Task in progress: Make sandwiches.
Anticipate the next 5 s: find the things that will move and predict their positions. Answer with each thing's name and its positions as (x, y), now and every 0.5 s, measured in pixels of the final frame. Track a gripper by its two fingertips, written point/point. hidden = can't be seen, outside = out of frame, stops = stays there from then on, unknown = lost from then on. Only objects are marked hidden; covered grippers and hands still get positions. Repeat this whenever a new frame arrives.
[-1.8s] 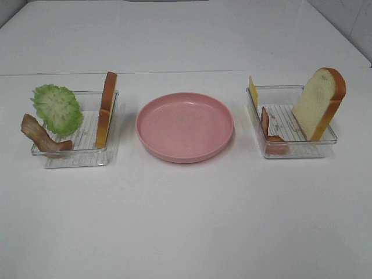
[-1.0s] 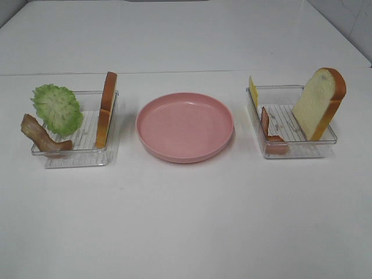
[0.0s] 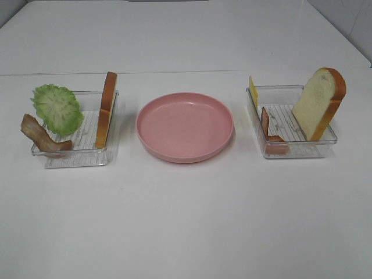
white bread slice: (106, 110) (106, 110) (106, 110) (106, 110) (106, 110) (106, 110) (105, 110) (103, 111) (97, 110) (108, 75) (137, 61)
left gripper: outside outside outside outside (55, 74)/(102, 78) (68, 80)/(112, 86) (79, 88)/(118, 94) (81, 97)/(110, 101) (85, 95)/(101, 98) (93, 58)/(107, 61) (116, 43)/(130, 45)

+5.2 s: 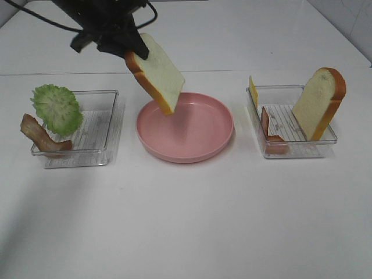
white bread slice: (156, 74) (188, 101) (193, 116) (187, 119) (188, 121) (184, 127) stops
left gripper: (131, 58)/(145, 59) (162, 89)/(177, 87) (165, 104)/(187, 96) (155, 112)/(191, 98) (154, 108)/(190, 109) (138, 89)/(175, 97) (88, 77)/(128, 82) (38, 65)/(81, 67) (13, 71)/(57, 71) (26, 101)/(65, 103) (36, 103)/(60, 105)

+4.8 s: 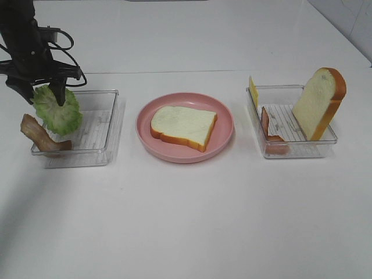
green lettuce leaf: (58, 109) (59, 111) (67, 108) (115, 85) (163, 62) (189, 88) (203, 109) (189, 117) (187, 118) (185, 120) (184, 121)
left gripper: (32, 104)/(61, 106) (41, 102)/(58, 105) (56, 98)/(63, 100) (105, 76)/(113, 78) (155, 54)/(163, 56) (182, 79)/(189, 81) (195, 99)/(202, 101) (170, 102)/(179, 105) (134, 90)/(157, 97) (99, 77)/(136, 89) (53, 69)/(101, 77)

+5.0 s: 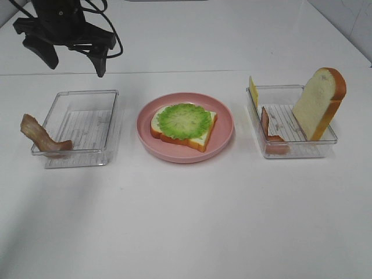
brown bacon strip: (44, 138) (44, 138) (44, 138) (44, 138) (44, 138) (44, 139) (47, 140) (52, 128) (81, 85) (130, 92) (178, 100)
left gripper: (53, 69)/(101, 77) (9, 77)/(62, 81) (0, 108)/(49, 111) (4, 123)/(54, 127) (12, 129)/(58, 132) (23, 132)/(54, 135) (35, 132)/(43, 133) (40, 119)/(46, 120) (72, 77)/(78, 78) (123, 86)/(129, 86) (173, 95)/(180, 94)

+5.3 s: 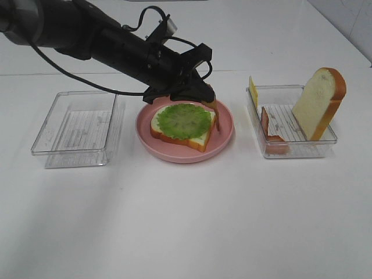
brown bacon strip: (210, 105) (201, 108) (195, 111) (191, 116) (188, 117) stops
left gripper: (207, 102)/(213, 99) (192, 105)/(199, 103) (178, 107)/(188, 105) (163, 105)/(183, 102) (137, 95)/(170, 95) (72, 87)/(115, 90) (37, 55)/(87, 56) outside outside outside outside

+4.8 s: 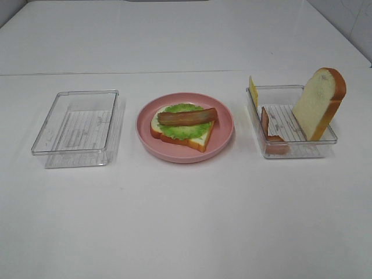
reddish bacon strip: (272, 135) (272, 135) (272, 135) (272, 135) (272, 135) (272, 135) (272, 133) (273, 122) (251, 95) (199, 76) (148, 92)
right gripper: outside outside outside (296, 78)/(335, 91) (255, 87)/(290, 92) (254, 112)/(280, 115) (255, 119)/(274, 121) (261, 107)/(271, 106) (250, 79)/(256, 77) (200, 62)/(207, 61) (152, 78)/(159, 77)

